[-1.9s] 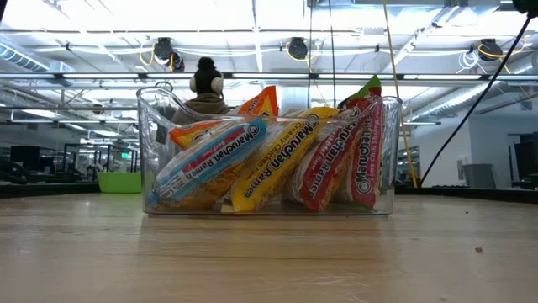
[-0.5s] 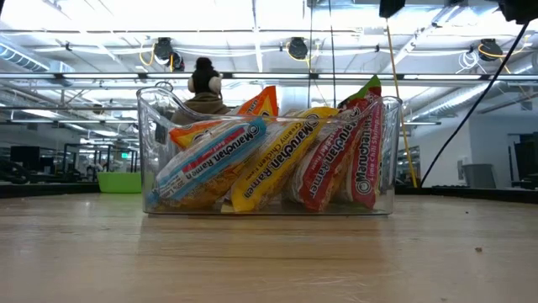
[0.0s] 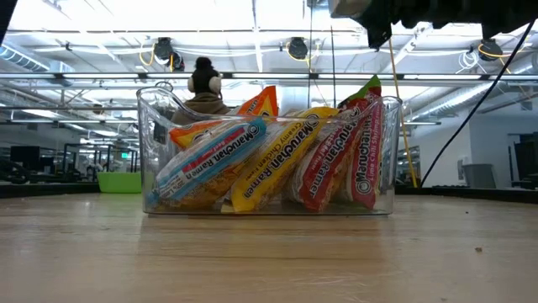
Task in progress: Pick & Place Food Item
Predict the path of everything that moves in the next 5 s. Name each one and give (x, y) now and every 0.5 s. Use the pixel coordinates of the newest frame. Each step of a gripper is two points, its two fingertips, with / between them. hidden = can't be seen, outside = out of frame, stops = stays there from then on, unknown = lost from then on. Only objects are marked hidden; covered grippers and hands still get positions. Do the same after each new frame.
white food box with barcode: (350, 2) (355, 6) (344, 8) (332, 9) (285, 28) (234, 57) (228, 102) hidden hidden hidden hidden
robot's left gripper: outside outside outside outside (296, 9)/outside (247, 44)/(250, 36) (243, 109)/(244, 104) (234, 117)/(236, 112) (231, 131)/(235, 127) (234, 151)/(239, 148) (239, 155)/(245, 153)
robot's right gripper: outside/(339, 2) outside/(342, 11) outside/(342, 13) outside/(341, 16) outside/(335, 25) (364, 2)/(354, 28) (356, 23)/(352, 40) (344, 47)/(345, 58) (336, 55)/(338, 66) stops

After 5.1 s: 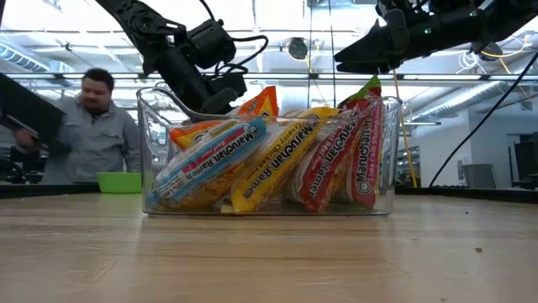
robot's left gripper: (239, 155)/(244, 153) (234, 158)/(246, 154) (255, 117)/(261, 111) (233, 45)/(234, 34) (187, 32)/(185, 19) (156, 20)/(153, 6) (152, 39)/(148, 25) (152, 58)/(150, 47) (153, 65)/(151, 55) (154, 74)/(152, 68) (153, 73)/(153, 70)
robot's right gripper: (335, 58)/(337, 68) (335, 58)/(337, 68) (335, 58)/(337, 68) (343, 46)/(344, 55) (377, 37)/(378, 48) (402, 40)/(404, 55) (405, 58)/(407, 74) (404, 66)/(406, 80) (403, 70)/(405, 83) (403, 92)/(404, 99) (403, 95)/(404, 97)

